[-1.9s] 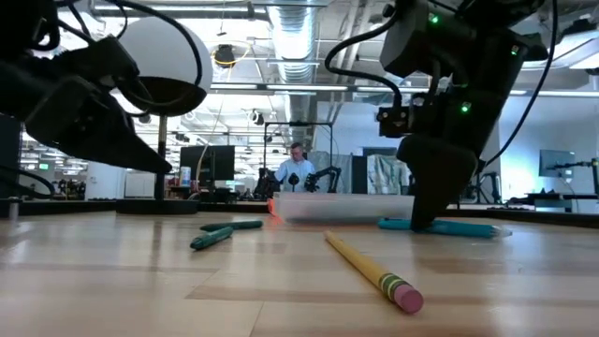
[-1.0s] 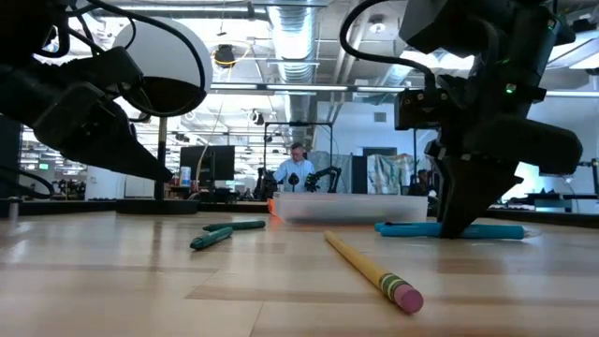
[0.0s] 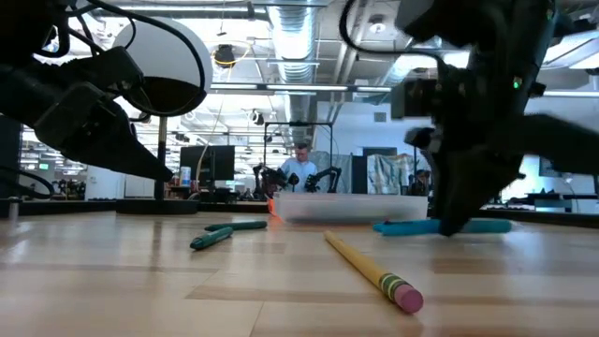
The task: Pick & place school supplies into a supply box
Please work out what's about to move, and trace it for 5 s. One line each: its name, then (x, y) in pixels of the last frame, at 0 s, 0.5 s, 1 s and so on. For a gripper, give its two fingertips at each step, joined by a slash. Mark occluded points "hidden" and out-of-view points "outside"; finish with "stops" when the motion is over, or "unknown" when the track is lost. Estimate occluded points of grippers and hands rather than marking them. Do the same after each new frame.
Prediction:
blue pen: (446, 227) (380, 170) (353, 167) (351, 174) (341, 202) (343, 211) stops
robot's left gripper: (171, 177)/(171, 177) (171, 177)/(171, 177) (171, 177)/(171, 177) (171, 178)/(171, 178) (171, 178)/(171, 178) (178, 169)/(178, 166) (217, 168)/(220, 166) (250, 182)/(257, 185) (250, 201)/(258, 202) (247, 229)/(254, 232) (222, 246)/(226, 250)
robot's right gripper: (444, 233)/(440, 231) (376, 170)/(374, 167) (347, 170)/(346, 167) (345, 176)/(345, 174) (346, 179)/(346, 172) (337, 143)/(333, 136) (397, 96)/(388, 96) (454, 67)/(436, 73) (468, 83)/(446, 87) (462, 99)/(440, 101) (462, 101)/(440, 103)

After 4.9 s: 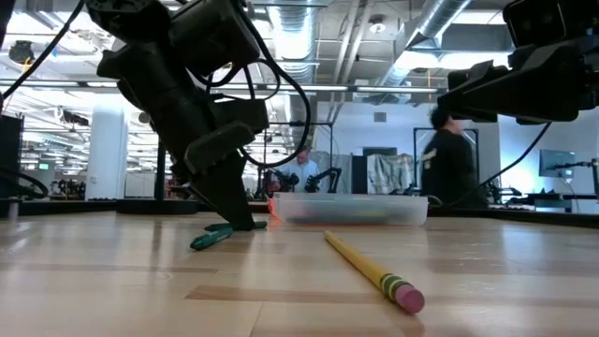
dark green pen: (236, 227) (232, 226) (227, 226) (210, 224) (190, 223) (184, 219) (231, 206) (278, 194) (317, 188) (323, 213) (323, 213)
robot's left gripper: (221, 245)/(226, 250) (221, 249)/(222, 250) (203, 256)/(203, 257) (162, 239)/(161, 240) (160, 239)/(159, 239) (188, 221)/(188, 221) (307, 152)/(307, 152) (326, 155)/(327, 155) (322, 180)/(323, 181) (309, 174)/(312, 179) (237, 175)/(234, 187)
robot's right gripper: (462, 101)/(440, 103) (463, 105)/(441, 108) (463, 130)/(441, 131) (444, 154)/(426, 154) (443, 158)/(426, 158) (444, 159)/(426, 159) (444, 159)/(426, 159) (444, 160)/(426, 159) (447, 170)/(430, 169) (443, 133)/(422, 135) (431, 71)/(404, 80)

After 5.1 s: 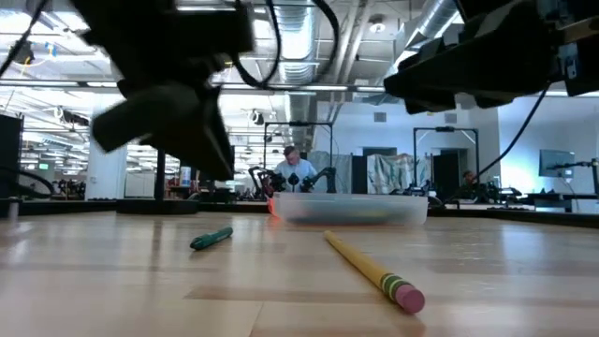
yellow pencil: (373, 270) (373, 270) (373, 270) (374, 269) (376, 269) (384, 267) (416, 262) (448, 256) (462, 254) (473, 252) (471, 251)
robot's left gripper: (232, 165)/(228, 179) (175, 179)/(165, 198) (177, 179)/(166, 198) (187, 179)/(179, 198) (191, 185)/(183, 203) stops
robot's right gripper: (415, 74)/(391, 83) (299, 155)/(302, 161) (326, 160)/(339, 168) (347, 169)/(360, 176) (325, 222)/(341, 224) (339, 235)/(354, 237) (338, 244)/(353, 245) (362, 271)/(364, 264) (392, 285)/(385, 274) (474, 278)/(458, 269) (513, 281)/(496, 274)

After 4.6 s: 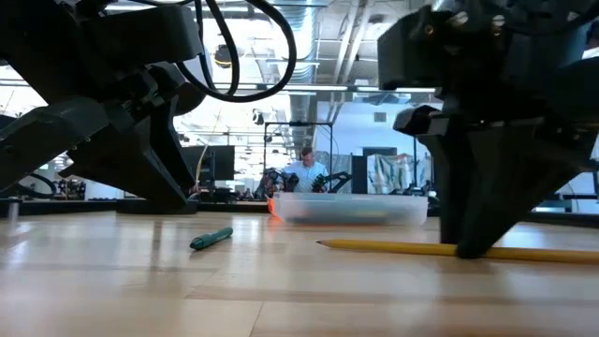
yellow pencil: (475, 252) (470, 251) (464, 249) (459, 248) (437, 217) (388, 181) (361, 181) (357, 197) (352, 213) stops
robot's left gripper: (191, 187)/(183, 205) (191, 187)/(183, 205) (191, 187)/(183, 205) (191, 187)/(183, 205) (192, 186)/(184, 204) (193, 186)/(185, 204) (192, 186)/(183, 204) (192, 186)/(183, 204) (192, 186)/(183, 204) (194, 198)/(188, 215) (227, 208)/(232, 214)
robot's right gripper: (490, 278)/(473, 269) (503, 278)/(489, 272) (478, 267)/(476, 266) (475, 265)/(475, 265) (456, 226)/(456, 226) (398, 175)/(398, 175) (377, 173)/(377, 173) (353, 178)/(353, 178) (355, 183)/(354, 178) (376, 142)/(376, 132) (451, 45)/(454, 42)

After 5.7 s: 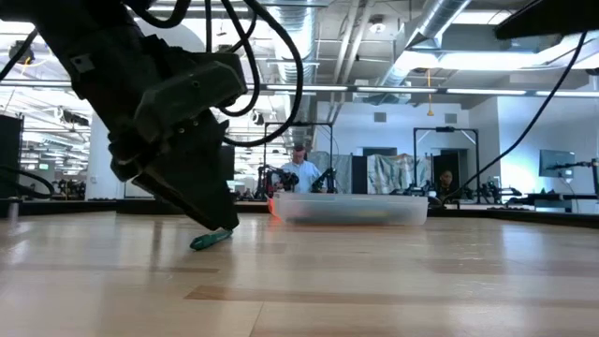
green pen with white lettering: (212, 238) (199, 238) (199, 238) (180, 234) (184, 233) (185, 233) (232, 202) (301, 163) (316, 163) (317, 173) (319, 197)
robot's left gripper: (219, 227)/(233, 227) (206, 238)/(219, 239) (185, 255)/(197, 256) (177, 260)/(176, 262) (171, 265)/(168, 267) (178, 264)/(177, 265) (246, 212)/(245, 212) (321, 152)/(321, 152) (328, 171)/(328, 171) stops
robot's right gripper: (495, 37)/(493, 36) outside outside outside/(533, 3) (542, 2)/(532, 6) (544, 2)/(534, 6) (544, 2)/(533, 6) (545, 6)/(534, 9) (548, 12)/(536, 15) (547, 22)/(536, 24) (547, 20)/(536, 23)

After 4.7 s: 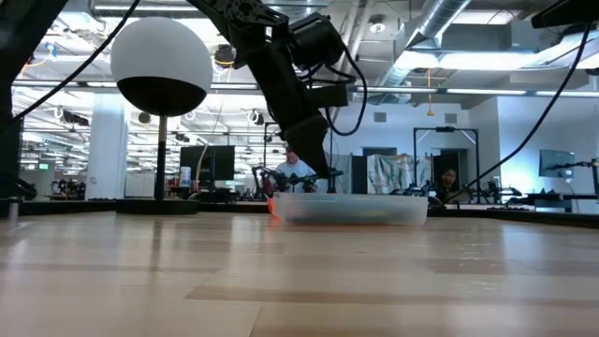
blue pen: (343, 211) (343, 211) (343, 211) (343, 212) (348, 208) (361, 195) (364, 216) (370, 218) (379, 221) (394, 225) (409, 229)
dark green pen: (323, 213) (323, 213) (323, 214) (323, 215) (326, 217) (333, 220) (337, 223) (340, 223) (350, 226) (378, 230) (406, 234)
green pen with white lettering: (317, 177) (320, 211) (320, 211) (320, 213) (322, 215) (328, 217) (331, 221) (333, 221) (343, 224) (371, 228) (399, 231)
yellow pencil: (352, 213) (352, 213) (352, 213) (353, 213) (358, 206) (369, 187) (367, 219) (370, 221) (381, 225) (403, 229) (426, 233)
translucent supply box with orange lid: (348, 209) (348, 209) (347, 209) (344, 209) (338, 210) (333, 212) (333, 213) (331, 213) (325, 215) (333, 216) (341, 218)
robot's left gripper: (328, 175)/(328, 175) (321, 174)/(323, 179) (311, 212)/(313, 216) (313, 215)/(314, 220) (302, 222)/(302, 227) (323, 196)/(322, 196) (297, 182)/(296, 189) (271, 193)/(270, 201) (268, 210)/(265, 214) (302, 208)/(296, 205) (293, 194)/(285, 190)
robot's right gripper: (547, 22)/(536, 24) (548, 19)/(536, 22) (538, 22)/(528, 25) (524, 36)/(517, 38) (521, 39)/(514, 41) (522, 38)/(514, 41) (522, 39)/(515, 41) (526, 40)/(517, 42) (526, 41)/(518, 43) (525, 40)/(517, 42) (531, 49)/(521, 51)

